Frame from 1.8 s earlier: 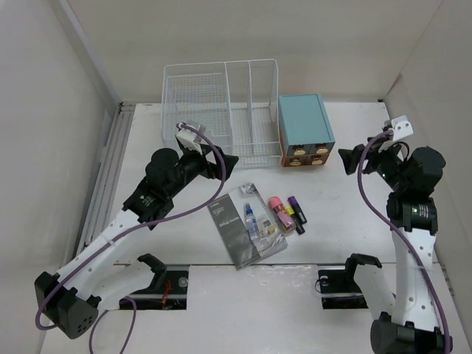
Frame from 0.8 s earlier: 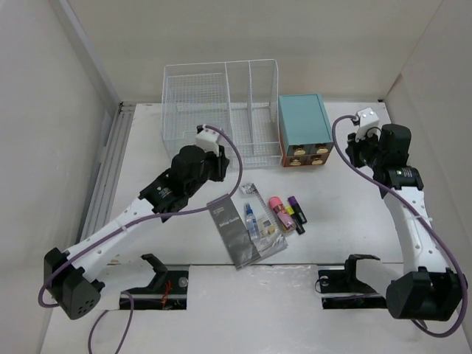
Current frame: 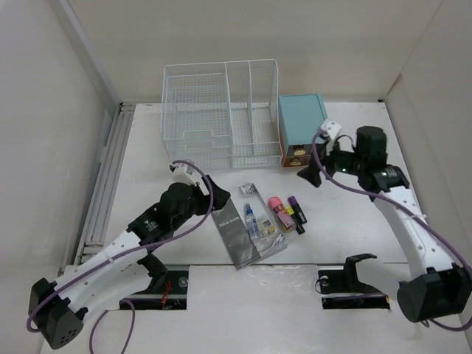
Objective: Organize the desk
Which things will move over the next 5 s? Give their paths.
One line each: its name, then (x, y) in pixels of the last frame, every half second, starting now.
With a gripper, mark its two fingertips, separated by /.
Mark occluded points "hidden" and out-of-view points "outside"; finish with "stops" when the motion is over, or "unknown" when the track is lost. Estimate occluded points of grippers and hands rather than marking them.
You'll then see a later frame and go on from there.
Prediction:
clear drawer with gold knob: (299, 150) hidden hidden (299, 150) (299, 150) (299, 150) (299, 150) (299, 151) (301, 157) (302, 163) (302, 163)
robot's left gripper: (210, 198)/(229, 193) (219, 207)/(231, 204) (218, 195)/(227, 195) (225, 194)/(234, 195) (224, 196)/(233, 197) (224, 198)/(232, 199) stops
robot's right gripper: (297, 172)/(309, 154) (262, 205)/(269, 189) (279, 163)/(283, 159) (306, 147)/(322, 144) (295, 155)/(308, 154) (289, 158)/(303, 156) (293, 152)/(306, 151) (295, 154)/(304, 154) (298, 172)/(308, 170) (302, 178)/(306, 177) (291, 189)/(305, 182)

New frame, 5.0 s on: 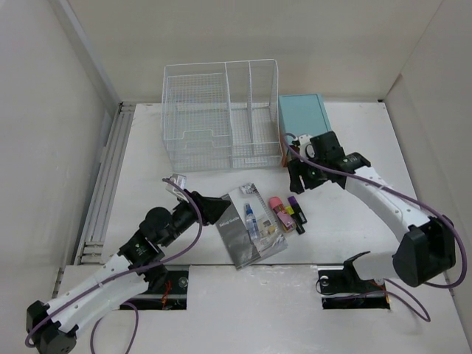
clear spray bottle with blue cap: (251, 222) (251, 222) (251, 222) (251, 222) (251, 222) (251, 222) (251, 222) (252, 221) hidden (283, 150) (292, 151)
robot's left gripper: (221, 198)/(229, 200) (220, 198)/(228, 200) (209, 195)/(216, 198) (206, 194)/(213, 196) (204, 194)/(211, 196) (201, 194)/(207, 197) (200, 195)/(206, 198) (197, 197)/(203, 199) (199, 197)/(205, 199) stops
robot's right gripper: (291, 189)/(305, 182) (272, 194)/(276, 186) (252, 202)/(260, 195) (244, 207)/(253, 202) (247, 210)/(256, 205) (244, 220)/(253, 214) (245, 223)/(253, 218) (246, 222)/(252, 217) (245, 210)/(249, 202) (261, 174)/(263, 165) (286, 151)/(286, 142)

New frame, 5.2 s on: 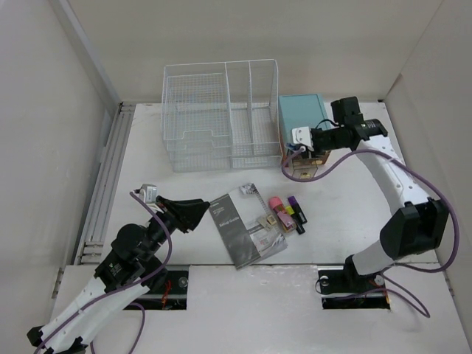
clear spray bottle with blue cap: (299, 152) (300, 159) (300, 162) (299, 162) (298, 161) (293, 155) (294, 156) (295, 157) (298, 159) stops
robot's right gripper: (293, 154)/(292, 144) (298, 168)/(295, 160) (299, 170)/(293, 153) (298, 160)/(296, 152) (283, 171)/(280, 161) (278, 158)/(278, 144) (278, 160)/(280, 146) (280, 163)/(282, 149) (285, 164)/(286, 155) (285, 161)/(286, 157) (288, 163)/(288, 159)

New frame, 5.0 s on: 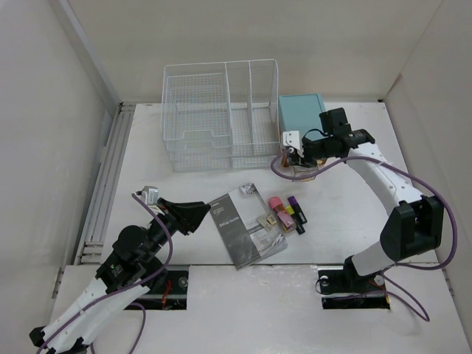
robot's right gripper: (288, 163)/(288, 159) (289, 168)/(288, 163) (291, 167)/(290, 162) (294, 163)/(293, 159) (303, 159)/(301, 152) (294, 168)/(294, 168) (292, 168)/(292, 168) (292, 168)/(292, 168) (301, 184)/(301, 184) (299, 164)/(299, 164) (298, 157)/(298, 157)

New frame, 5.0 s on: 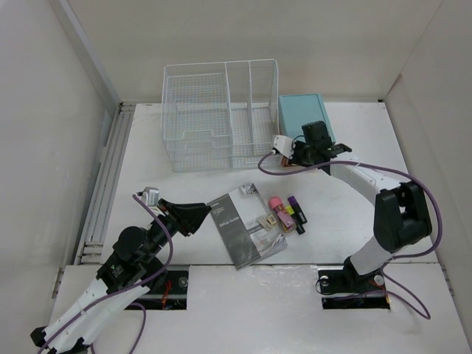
clear drawer with gold knob: hidden (322, 148) (322, 148) (322, 148) (322, 148) (322, 149) (325, 161) stops
robot's left gripper: (204, 203)/(209, 205) (211, 202)/(216, 204) (219, 200)/(224, 202) (218, 199)/(223, 201) (217, 199)/(222, 201) stops
robot's right gripper: (298, 157)/(298, 157) (319, 140)/(325, 135) (316, 155)/(331, 153) (316, 152)/(328, 153) (317, 148)/(328, 150) (318, 149)/(325, 151) (322, 172)/(331, 173) (313, 178)/(331, 173) (300, 183)/(315, 167) (297, 155)/(314, 137) (275, 201)/(283, 190)

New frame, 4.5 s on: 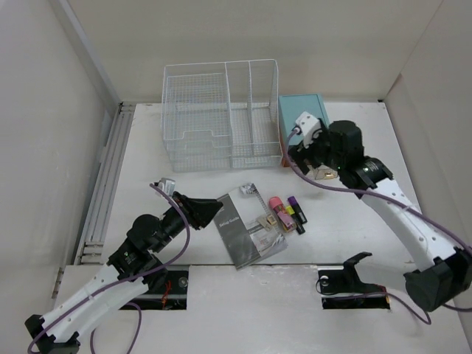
pink-capped tube: (282, 214) (282, 214) (282, 214) (282, 214) (284, 211) (285, 180) (306, 155) (318, 152) (322, 153) (324, 154) (324, 159)
yellow highlighter: (295, 220) (295, 220) (295, 220) (296, 220) (303, 214) stops
purple highlighter: (297, 210) (297, 210) (297, 210) (298, 210) (304, 205) stops
robot's right gripper: (292, 157)/(308, 139) (274, 202)/(283, 191) (274, 216)/(283, 205) (275, 218)/(284, 207) (274, 212)/(281, 204) (266, 181)/(270, 170) (300, 156)/(301, 144) (311, 156)/(309, 143) (309, 157)/(306, 144) (317, 157)/(316, 145) (317, 162)/(315, 143)

